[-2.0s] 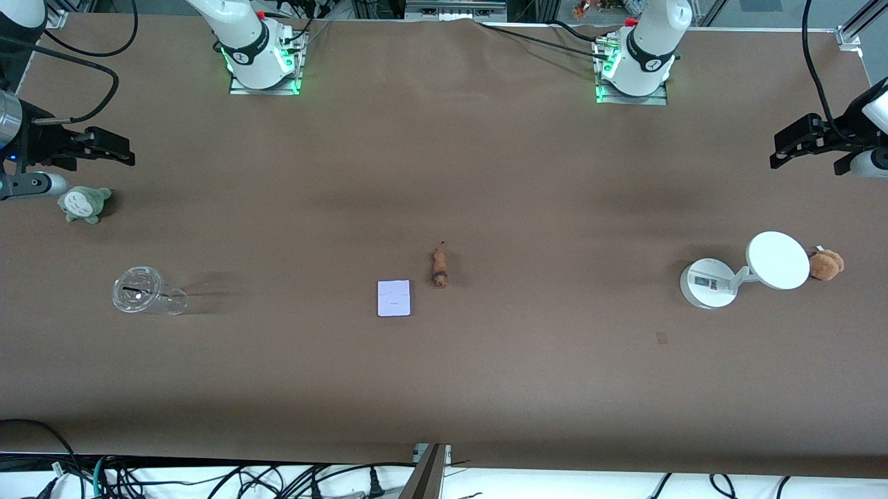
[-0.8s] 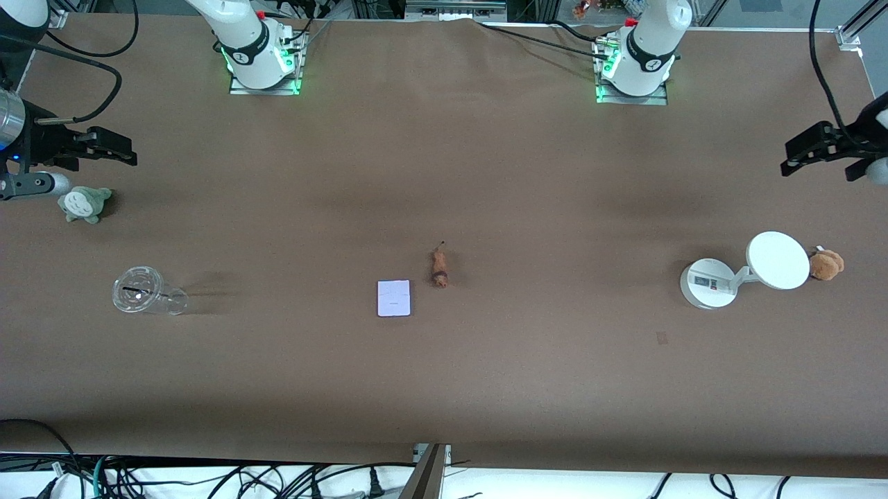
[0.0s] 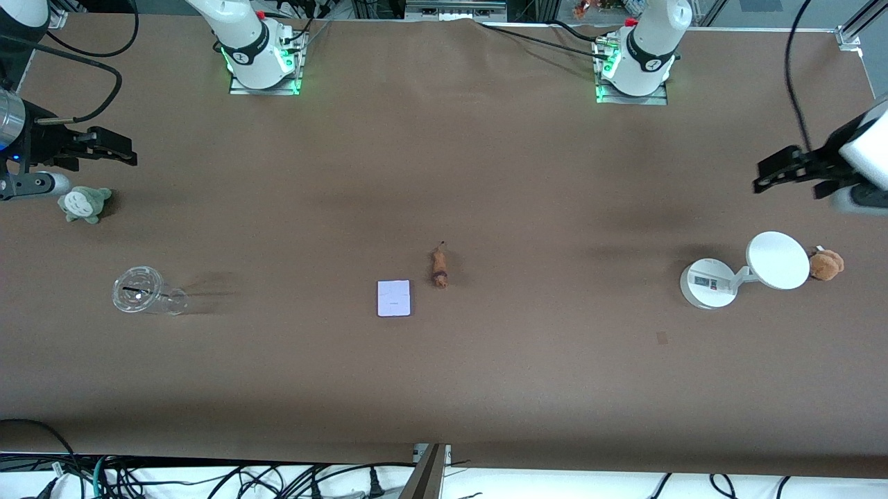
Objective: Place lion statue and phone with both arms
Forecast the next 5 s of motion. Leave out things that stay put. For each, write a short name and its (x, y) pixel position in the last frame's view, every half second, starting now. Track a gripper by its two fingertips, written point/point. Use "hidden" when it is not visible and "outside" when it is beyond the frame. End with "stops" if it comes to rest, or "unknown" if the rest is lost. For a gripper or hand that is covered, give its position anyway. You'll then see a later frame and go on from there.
robot's left gripper: (756, 188)/(812, 193) (653, 243)/(697, 240) (565, 248)/(608, 237) (510, 269)/(548, 256) (452, 281)/(490, 271) (431, 280)/(468, 271) (424, 279)/(460, 272) (423, 276)/(459, 270) (433, 277)/(447, 275) (447, 291)/(461, 289) (496, 309)/(511, 307)

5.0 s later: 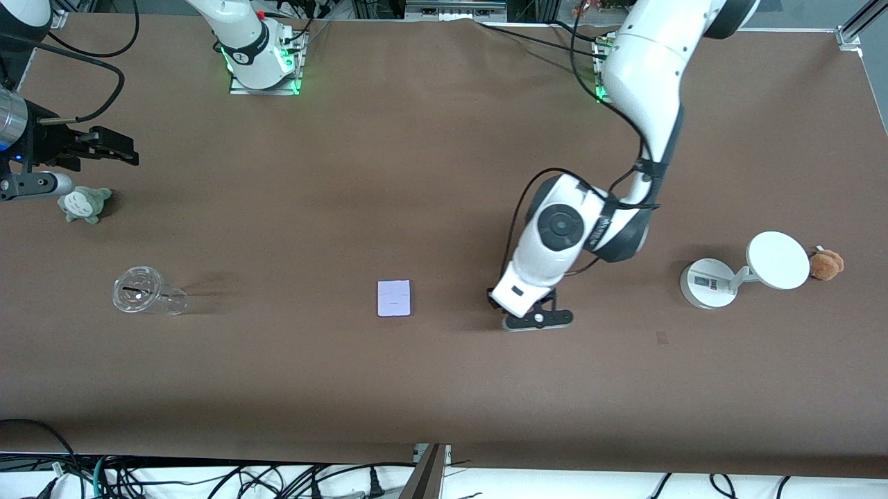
brown lion statue: hidden hidden (627, 287) (639, 284) (640, 282) stops
robot's left gripper: (502, 309)/(517, 307) (575, 301)/(591, 301) (622, 294)/(637, 295) (630, 292)/(644, 293) (633, 291)/(648, 292) (635, 290)/(650, 291) (631, 287)/(665, 289) (632, 280)/(673, 285) (664, 234)/(711, 241) (714, 206)/(766, 209) (744, 186)/(798, 187)
robot's right gripper: (81, 165)/(134, 160) (81, 165)/(135, 160) (82, 165)/(135, 160) (88, 167)/(141, 161) (166, 198)/(217, 195) (263, 243)/(309, 243) (330, 268)/(370, 266) (356, 289)/(394, 285) (381, 295)/(417, 288) (370, 302)/(406, 294) (369, 305)/(405, 297)

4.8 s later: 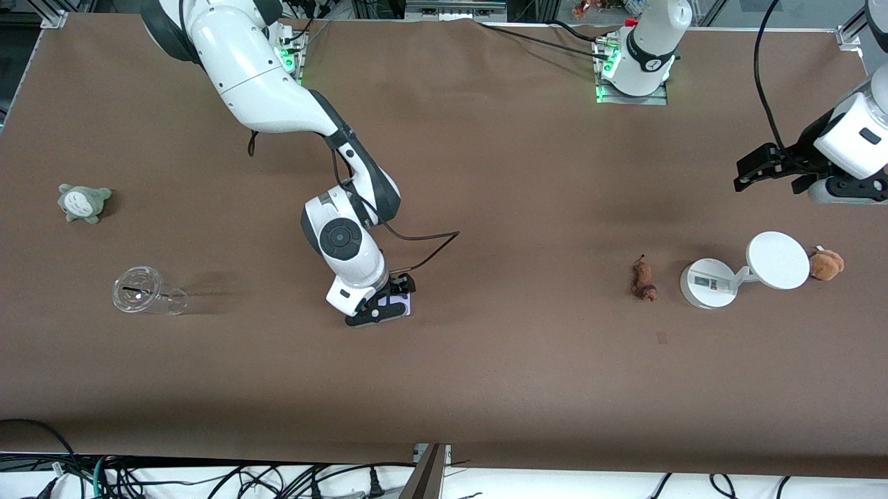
lavender phone: (394, 298) (394, 298) (394, 298) (352, 304) (290, 314) (241, 316) (215, 316) (227, 321) stops
robot's left gripper: (738, 186)/(791, 188) (755, 181)/(810, 182) (763, 172)/(819, 173) (764, 170)/(819, 170) (761, 167)/(817, 168) (746, 167)/(803, 169) (741, 174)/(798, 176) (746, 180)/(801, 179) (755, 183)/(812, 183) stops
robot's right gripper: (367, 304)/(403, 296) (372, 305)/(407, 298) (376, 306)/(411, 299) (365, 311)/(397, 304) (277, 323)/(310, 311) (215, 324)/(250, 316) (200, 318)/(233, 314) (214, 327)/(245, 323) (211, 328)/(246, 323) (191, 319)/(230, 314) (144, 255)/(189, 250)

